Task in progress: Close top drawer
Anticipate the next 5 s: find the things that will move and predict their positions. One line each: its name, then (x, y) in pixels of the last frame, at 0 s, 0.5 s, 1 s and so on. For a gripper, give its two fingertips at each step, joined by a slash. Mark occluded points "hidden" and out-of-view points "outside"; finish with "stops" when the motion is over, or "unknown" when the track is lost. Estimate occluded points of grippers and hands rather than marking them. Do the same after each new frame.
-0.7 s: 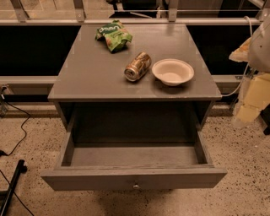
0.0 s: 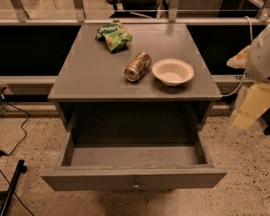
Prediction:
grey wooden drawer: (135, 146) (135, 146) (135, 146) (135, 146) (135, 146) (135, 146) (135, 146) (135, 146) (135, 144) (135, 139) (135, 131)
robot gripper: (227, 64)/(232, 131) (215, 97)/(217, 165) (211, 108)/(212, 176) (208, 111)/(210, 181) (194, 135)/(199, 194) (187, 169)/(191, 192) (182, 185)/(184, 194) (175, 188)/(177, 195) (166, 183)/(166, 187) (166, 181)/(166, 185) (163, 168)/(163, 172)

